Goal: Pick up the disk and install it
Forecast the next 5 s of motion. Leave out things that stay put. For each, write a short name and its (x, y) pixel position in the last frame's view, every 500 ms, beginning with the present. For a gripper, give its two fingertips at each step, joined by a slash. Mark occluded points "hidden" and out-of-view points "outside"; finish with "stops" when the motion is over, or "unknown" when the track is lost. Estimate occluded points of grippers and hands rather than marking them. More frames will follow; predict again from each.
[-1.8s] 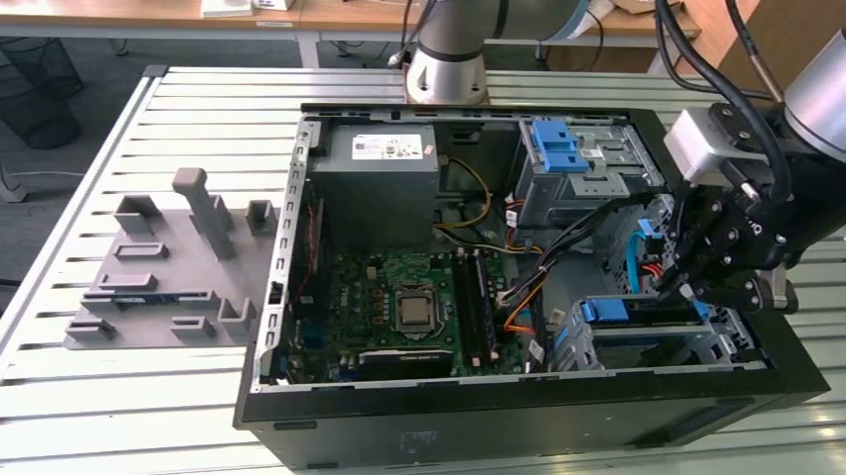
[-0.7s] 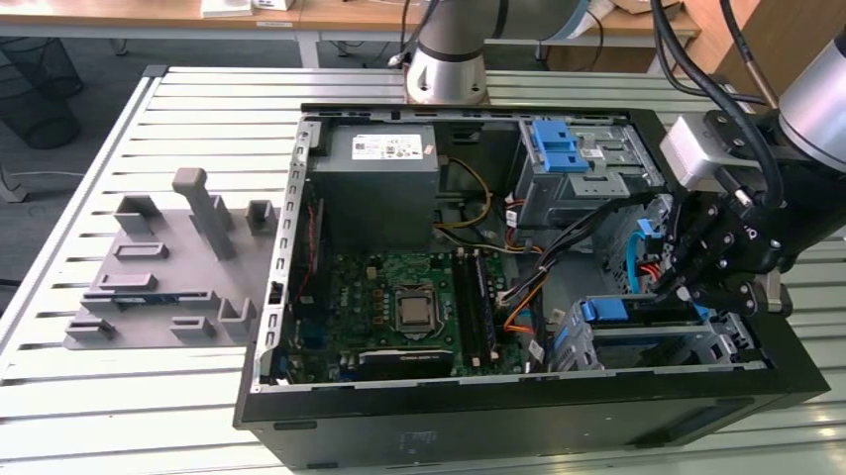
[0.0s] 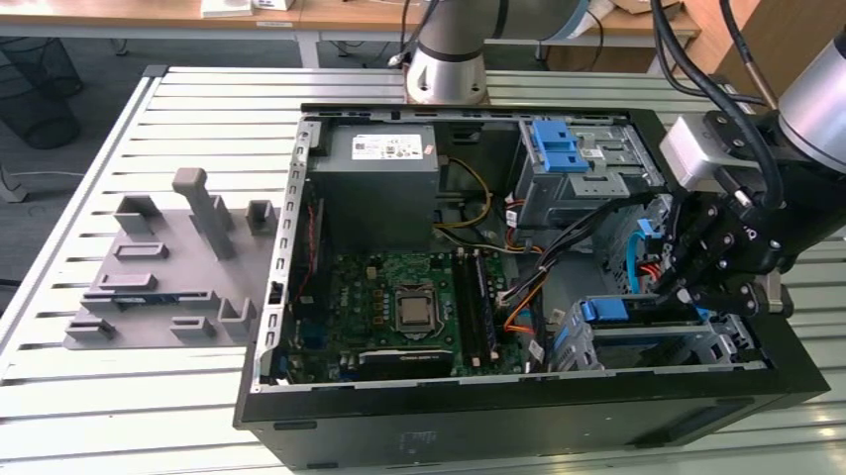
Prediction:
gripper: (665, 296)/(668, 303) (665, 291)/(671, 305) (668, 287)/(674, 301) (670, 292)/(672, 295) (671, 293)/(671, 294) (671, 293)/(671, 293) (671, 293)/(671, 293) (673, 290)/(673, 291) (680, 283)/(680, 283) (678, 282)/(678, 282) (672, 282)/(672, 283)

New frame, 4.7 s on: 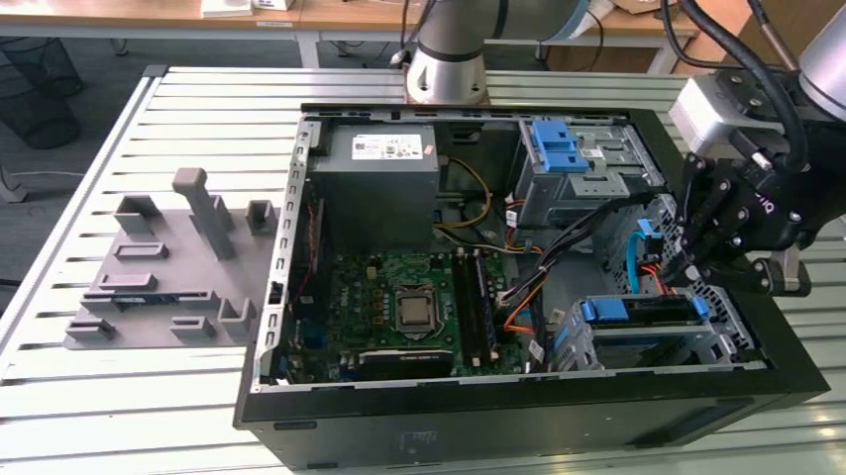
gripper: (675, 282)/(675, 283) (671, 282)/(671, 283) (674, 279)/(674, 280) (681, 272)/(681, 272) (678, 270)/(678, 271) (670, 270)/(670, 271) (667, 263)/(667, 264) (665, 253)/(665, 254) (662, 245)/(662, 246) (656, 239)/(657, 239) (656, 238)/(656, 239)

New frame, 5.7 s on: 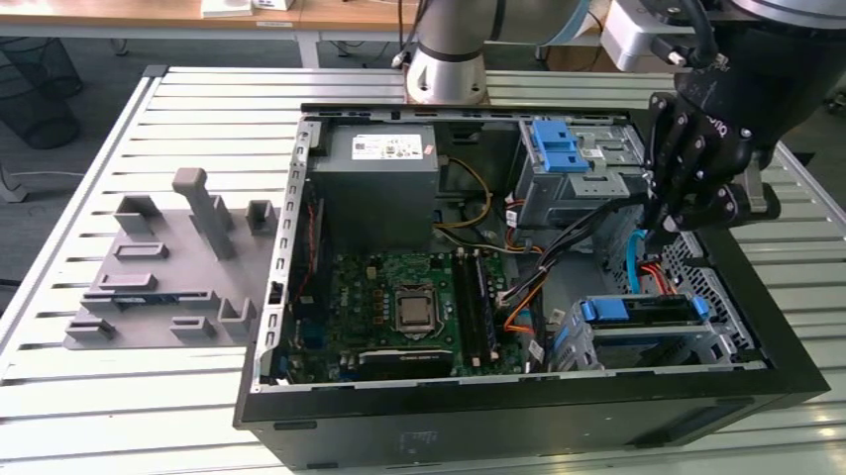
gripper: (652, 231)/(657, 241) (647, 226)/(653, 239) (648, 232)/(655, 245) (648, 238)/(654, 251) (648, 247)/(651, 253) (647, 249)/(650, 254) (644, 244)/(646, 249) (641, 242)/(643, 248) (643, 260)/(645, 266) (647, 275)/(649, 281) (647, 275)/(650, 281)

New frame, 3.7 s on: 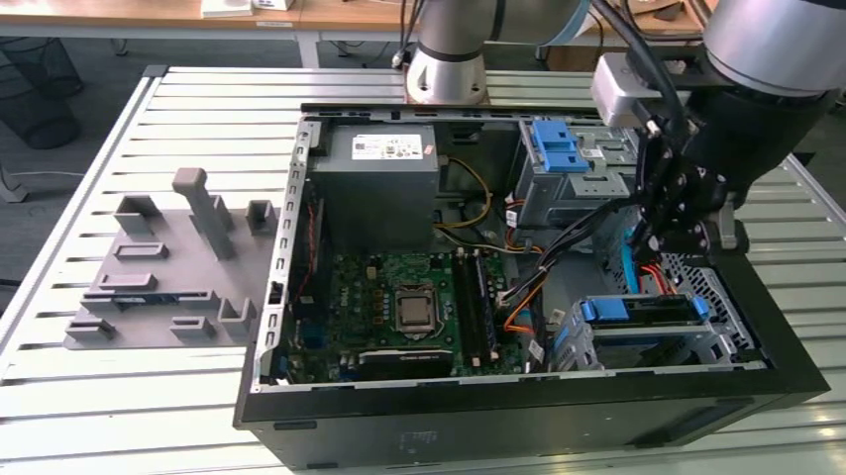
gripper: (641, 249)/(644, 255) (644, 268)/(647, 274) (647, 275)/(649, 282) (646, 275)/(648, 282) (647, 277)/(650, 283) (648, 285)/(650, 291) (648, 288)/(650, 294) (645, 285)/(647, 291) (647, 286)/(650, 293) stops

